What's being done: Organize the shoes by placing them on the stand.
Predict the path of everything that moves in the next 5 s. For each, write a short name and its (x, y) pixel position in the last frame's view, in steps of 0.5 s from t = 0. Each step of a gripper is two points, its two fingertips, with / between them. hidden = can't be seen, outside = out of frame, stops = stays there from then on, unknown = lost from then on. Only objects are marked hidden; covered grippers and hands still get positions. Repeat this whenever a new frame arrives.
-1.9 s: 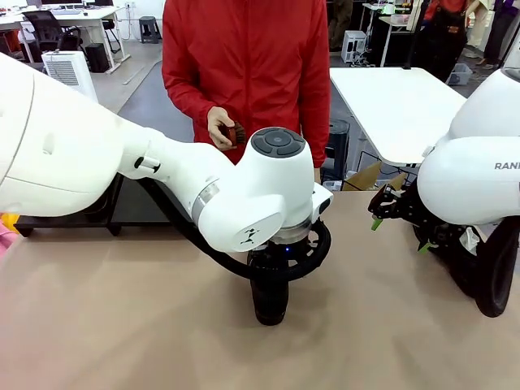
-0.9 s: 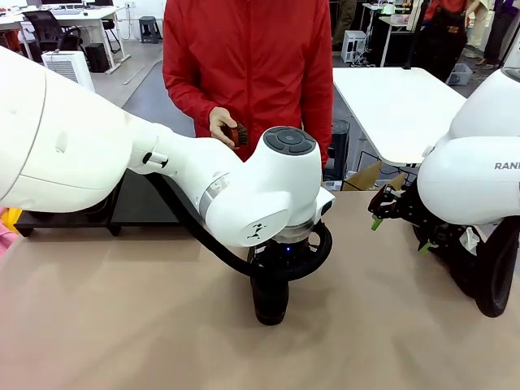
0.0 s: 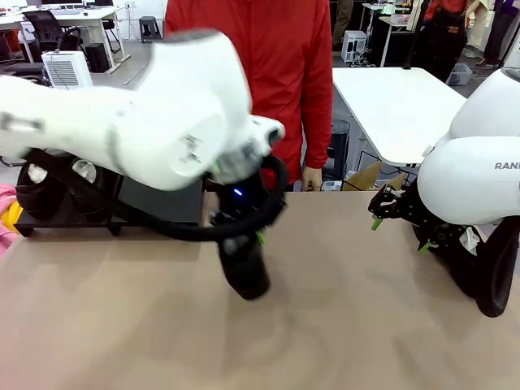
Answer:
black leather shoe: (239, 246) (173, 189) (175, 194) (145, 155) (144, 165) (143, 174) (144, 179) stops
robot's left gripper: (266, 244)/(264, 245) (196, 184)/(194, 185) (196, 187)/(194, 187) (156, 147)/(154, 147) (150, 163)/(148, 163) (151, 172)/(150, 172) (154, 181)/(146, 178) (160, 173)/(139, 167) (155, 163)/(133, 159) (158, 166)/(136, 162) (149, 111)/(124, 106)

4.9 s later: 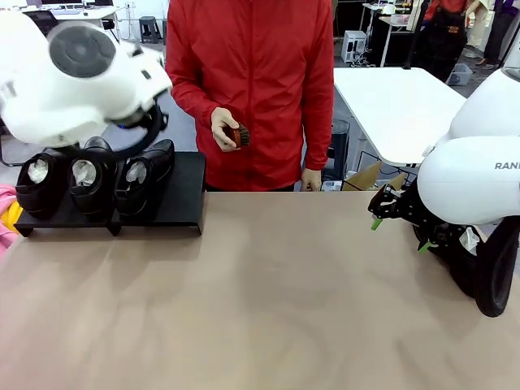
robot's left gripper: (153, 129)/(130, 125) (192, 124)/(168, 118) (243, 215)/(221, 206) (215, 204)/(195, 196) (226, 210)/(205, 202) stops
robot's right gripper: (418, 249)/(377, 227) (418, 249)/(377, 227) (418, 249)/(377, 227) (425, 247)/(383, 226) (473, 238)/(433, 226) (468, 241)/(428, 232) (466, 247)/(430, 252) (469, 246)/(434, 249) (463, 253)/(430, 256) (455, 254)/(438, 256) (450, 256)/(448, 256)

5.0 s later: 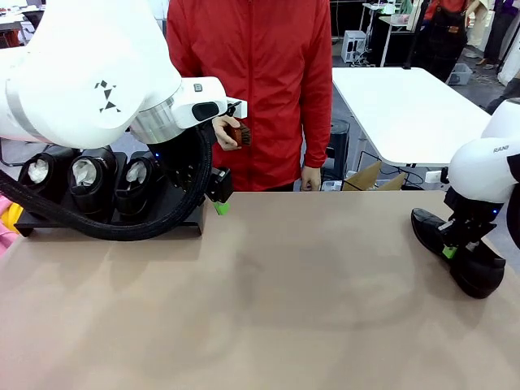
black leather shoe: (459, 253) (461, 235) (402, 247) (327, 268) (307, 277) (301, 282) stops
robot's left gripper: (225, 209)/(204, 201) (225, 209)/(204, 201) (225, 209)/(204, 200) (225, 209)/(204, 200) (225, 209)/(204, 200) (225, 209)/(204, 200) (225, 209)/(204, 200) (225, 209)/(204, 200) (230, 214)/(209, 205) (297, 254)/(272, 245) (318, 277)/(294, 270)
robot's right gripper: (450, 256)/(448, 256) (452, 242)/(450, 242) (379, 230)/(376, 230) (305, 268)/(302, 268) (290, 285)/(280, 282) (303, 272)/(271, 264) (313, 270)/(270, 259) (311, 271)/(269, 261) (349, 237)/(308, 220) (441, 238)/(402, 211) (428, 231)/(388, 206)

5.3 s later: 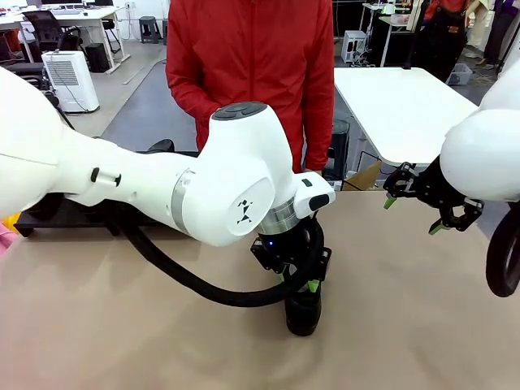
black leather shoe: (301, 282) (301, 282) (301, 282) (302, 280) (305, 271) (299, 256) (254, 213) (209, 170) (191, 165) (186, 171) (185, 173)
robot's left gripper: (316, 286)/(291, 280) (302, 278)/(276, 274) (295, 273)/(271, 270) (295, 284)/(280, 281) (289, 283)/(287, 283) (282, 247)/(281, 247) (204, 186)/(202, 186) (189, 170)/(187, 170) (175, 169)/(173, 169) (169, 175)/(167, 175) (176, 174)/(161, 174)

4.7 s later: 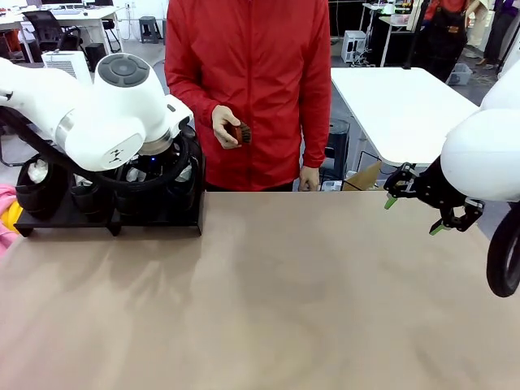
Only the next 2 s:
robot's left gripper: (170, 176)/(165, 176) (177, 168)/(155, 168) (168, 152)/(143, 152) (171, 153)/(145, 155) (172, 155)/(146, 156)

